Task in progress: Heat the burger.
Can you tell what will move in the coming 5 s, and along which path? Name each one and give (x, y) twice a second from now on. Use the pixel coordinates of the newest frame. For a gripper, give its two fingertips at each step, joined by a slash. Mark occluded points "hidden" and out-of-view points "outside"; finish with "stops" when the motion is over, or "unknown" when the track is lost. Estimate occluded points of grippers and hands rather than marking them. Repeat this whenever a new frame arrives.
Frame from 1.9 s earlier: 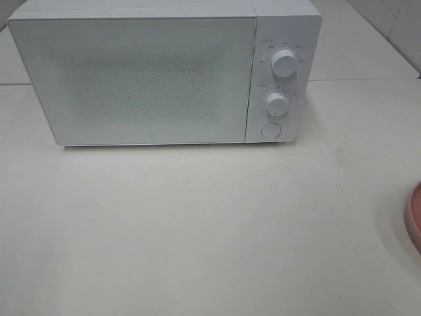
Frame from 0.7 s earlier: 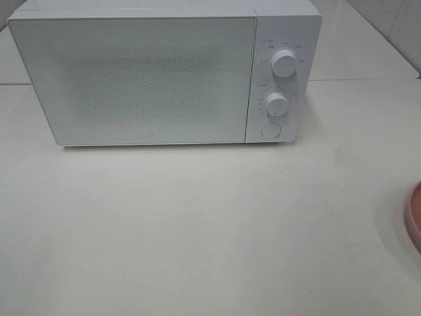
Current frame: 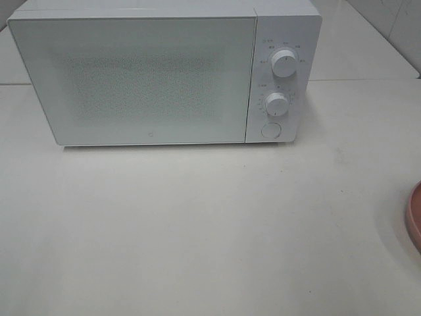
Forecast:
black robot gripper: outside outside outside outside (356, 62)/(369, 60) (327, 80)/(339, 81) (298, 99)/(308, 102) (277, 114)/(285, 119) (288, 115)/(293, 122) (294, 117)/(297, 124) (296, 128)/(298, 135)

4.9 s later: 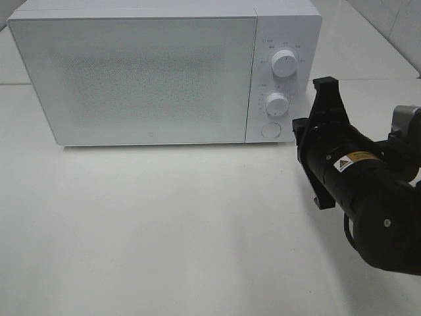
black robot gripper: (295, 122)/(297, 128) (298, 153)/(299, 160) (280, 160)/(282, 167) (273, 147)/(274, 153) (268, 139)/(269, 145) (263, 134)/(264, 141) (265, 131)/(266, 137) (269, 129)/(271, 135) stops

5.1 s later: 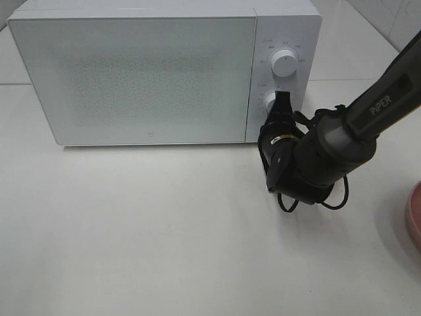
white microwave door: (138, 80) (125, 109) (91, 141) (53, 163) stops
black robot gripper: (266, 128)/(268, 134) (267, 127)/(268, 133) (267, 127)/(268, 133) (267, 126)/(268, 132) (267, 131)/(269, 137) (266, 136)/(269, 142) (259, 137)/(264, 142) (272, 191)/(282, 192) (340, 221)/(354, 217) (403, 211)/(418, 208) outside

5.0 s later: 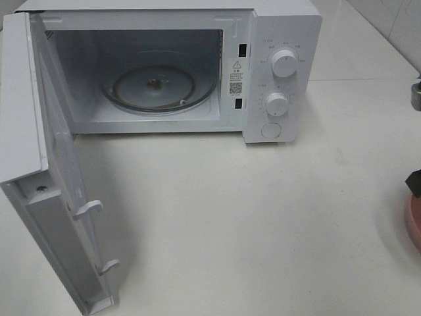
black robot gripper: outside outside outside (381, 238)/(420, 224) (380, 248)/(420, 232) (388, 247)/(418, 236) (412, 243)/(420, 239) (418, 240)/(420, 236) (420, 234)/(420, 230) (420, 232)/(420, 228) (418, 228)/(420, 222)

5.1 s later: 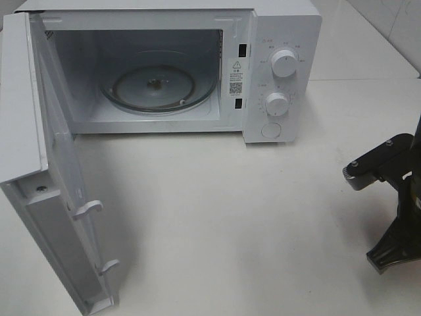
pink plate: hidden (416, 205) (383, 204) (347, 202) (305, 199) (282, 200) (247, 204) (236, 178) (239, 180) (242, 174) (231, 159)
burger: hidden hidden (374, 178) (329, 174) (278, 175) (255, 176) (216, 182) (206, 156) (209, 160) (212, 156) (204, 138)
black robot gripper: (418, 227)/(420, 221) (409, 221)/(416, 211) (383, 215)/(387, 201) (357, 206)/(360, 189) (324, 201)/(324, 184) (308, 201)/(306, 183) (276, 201)/(273, 184) (266, 166)/(262, 149) (270, 156)/(266, 140) (274, 151)/(270, 135) (265, 136)/(261, 121)

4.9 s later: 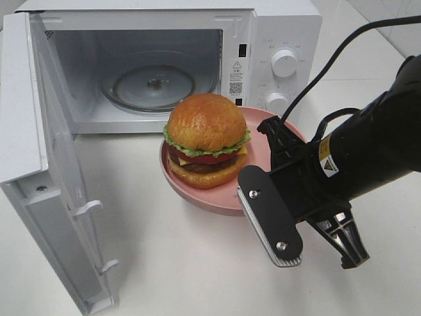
pink plate: (234, 161) (216, 146) (201, 132) (183, 124) (168, 117) (158, 105) (163, 92) (166, 84) (166, 77) (160, 75) (155, 82)
burger: (207, 140) (191, 126) (179, 112) (164, 105) (151, 98) (142, 89) (144, 72) (148, 63) (147, 57) (141, 56) (137, 61)
black robot gripper: (268, 138)/(264, 122) (247, 123)/(243, 108) (229, 109)/(226, 95) (213, 99)/(210, 85) (197, 92)/(194, 78) (183, 83)/(180, 70) (182, 79)/(181, 67) (182, 76)/(181, 64) (181, 71)/(180, 59) (177, 69)/(176, 58) (174, 78)/(170, 63)

